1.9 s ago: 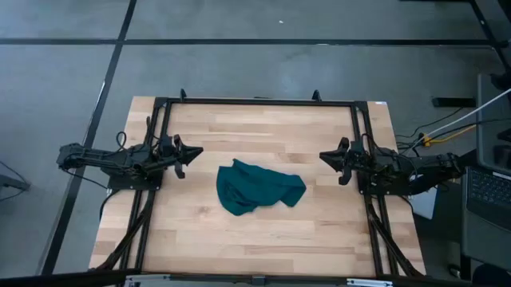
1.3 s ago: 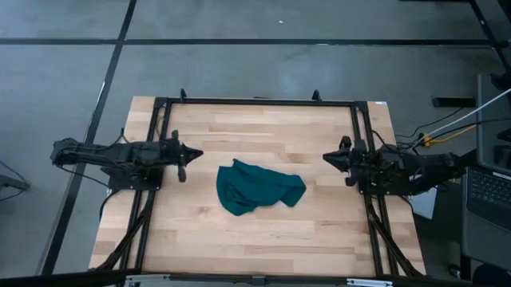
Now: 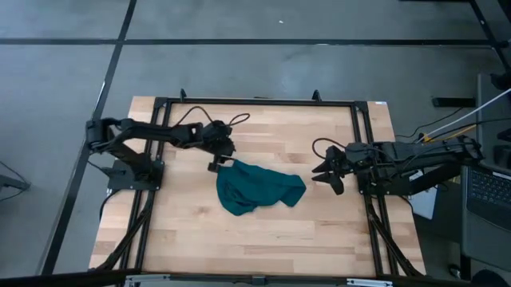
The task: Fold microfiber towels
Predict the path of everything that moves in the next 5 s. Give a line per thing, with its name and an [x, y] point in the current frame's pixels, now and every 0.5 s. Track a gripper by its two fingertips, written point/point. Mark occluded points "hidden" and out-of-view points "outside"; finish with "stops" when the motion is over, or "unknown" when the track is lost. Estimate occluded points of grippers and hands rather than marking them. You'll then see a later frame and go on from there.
robot's left gripper: [237, 153]/[235, 160] [237, 156]/[234, 163] [236, 157]/[234, 162] [235, 163]/[234, 164] [235, 162]/[233, 167] [237, 159]/[235, 164] stops
robot's right gripper: [312, 179]/[313, 172] [312, 180]/[313, 174] [310, 185]/[311, 179] [309, 191]/[311, 184] [309, 190]/[311, 183] [309, 190]/[310, 184] [308, 190]/[310, 183] [308, 189]/[310, 183] [308, 189]/[310, 183] [303, 191]/[307, 184] [300, 188]/[304, 181]

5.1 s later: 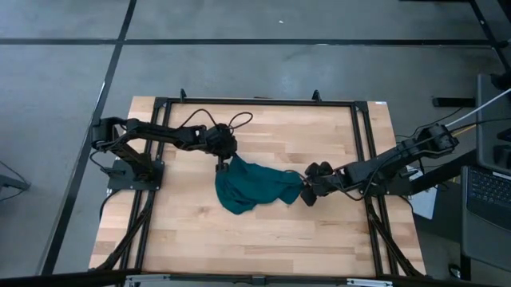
teal microfiber towel: [255, 184] [253, 182] [250, 176] [246, 170] [244, 164] [244, 163] [244, 163] [240, 155] stops
robot's left gripper: [237, 155]/[237, 155] [235, 148]/[235, 149] [233, 142]/[233, 142] [234, 133]/[234, 133] [233, 127]/[233, 127] [234, 125]/[235, 125] [235, 126]/[235, 126] [227, 119]/[227, 119] [229, 121]/[229, 121] stops
robot's right gripper: [300, 187]/[304, 181] [300, 186]/[304, 181] [290, 187]/[294, 182] [287, 190]/[291, 185] [284, 190]/[288, 186] [273, 195]/[276, 189] [270, 196]/[272, 190] [270, 192]/[272, 187] [275, 178]/[279, 170] stops

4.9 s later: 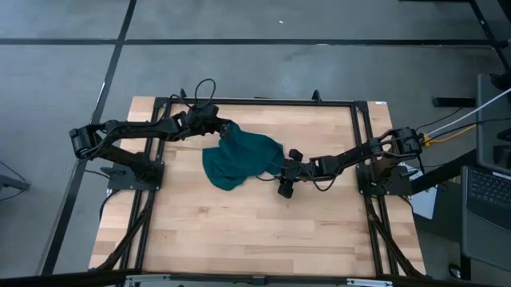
teal microfiber towel: [240, 157] [240, 157] [243, 148] [247, 136] [262, 108] [260, 146] [258, 177] [257, 182] [255, 186] stops
robot's left gripper: [231, 121]/[231, 121] [231, 121]/[231, 121] [213, 110]/[213, 110] [220, 80]/[220, 80] [213, 84]/[213, 84] [208, 151]/[208, 151] [193, 201]/[193, 201] [196, 196]/[196, 196] [197, 174]/[197, 174] [203, 174]/[204, 174] [204, 167]/[207, 167]
robot's right gripper: [275, 177]/[277, 170] [273, 176]/[275, 171] [292, 165]/[292, 165] [312, 107]/[312, 107] [323, 104]/[323, 104] [320, 167]/[320, 167] [324, 224]/[324, 224] [313, 213]/[313, 213] [311, 187]/[311, 187] [311, 185]/[311, 185] [314, 176]/[315, 173]

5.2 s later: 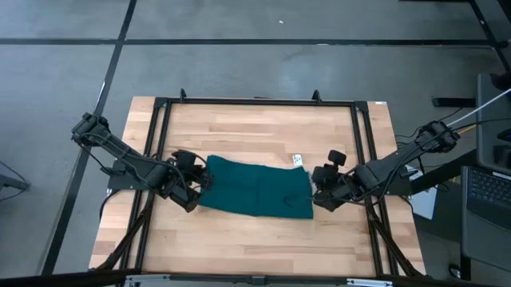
robot's left gripper: [203, 167]/[208, 168] [213, 172]/[216, 175] [220, 171]/[220, 171] [220, 173]/[220, 173] [218, 174]/[218, 174] [217, 175]/[218, 175] [217, 174]/[217, 174] [212, 179]/[212, 179] [218, 184]/[218, 184] [213, 197]/[213, 197] [213, 201]/[213, 201]
robot's right gripper: [314, 177]/[316, 171] [312, 193]/[313, 189] [302, 177]/[304, 174] [300, 167]/[303, 163] [306, 169]/[309, 166] [302, 171]/[305, 168] [302, 168]/[303, 167] [305, 167]/[305, 167] stops

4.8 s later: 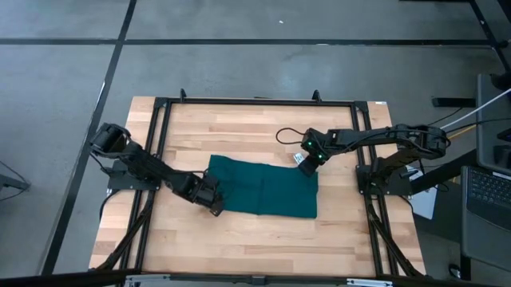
teal microfiber towel: [261, 187] [262, 186] [262, 184] [262, 183] [262, 183] [262, 183] [262, 183] [262, 183] [261, 182] [260, 180] [261, 177]
robot's left gripper: [213, 201]/[213, 201] [213, 202]/[213, 202] [213, 201]/[213, 201] [217, 183]/[217, 183] [214, 168]/[214, 168] stops
robot's right gripper: [306, 166]/[306, 166] [314, 164]/[314, 164] [319, 156]/[321, 155] [320, 161]/[322, 159] [315, 170]/[320, 166] [316, 170]/[319, 167] [316, 168]/[316, 168] [315, 169]/[319, 167] [314, 168]/[314, 168] [308, 157]/[308, 157] [312, 151]/[312, 151]

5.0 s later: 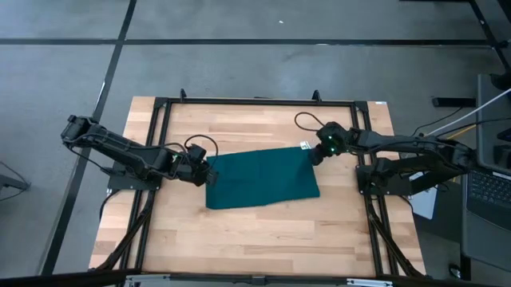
teal microfiber towel: [261, 177] [261, 176] [261, 174] [265, 172] stops
robot's left gripper: [212, 167]/[212, 167] [212, 164]/[212, 164] [212, 163]/[212, 163] [212, 163]/[212, 163] [216, 163]/[216, 163] [207, 159]/[207, 159] [213, 157]/[215, 158] [217, 157]/[220, 159] [222, 153]/[224, 155] [224, 158]/[226, 160] [225, 162]/[225, 162]
robot's right gripper: [312, 151]/[312, 151] [311, 152]/[311, 152] [312, 149]/[312, 149] [306, 138]/[306, 138] [305, 132]/[306, 131] [304, 127]/[309, 126] [306, 128]/[308, 126] [310, 133]/[311, 131] stops

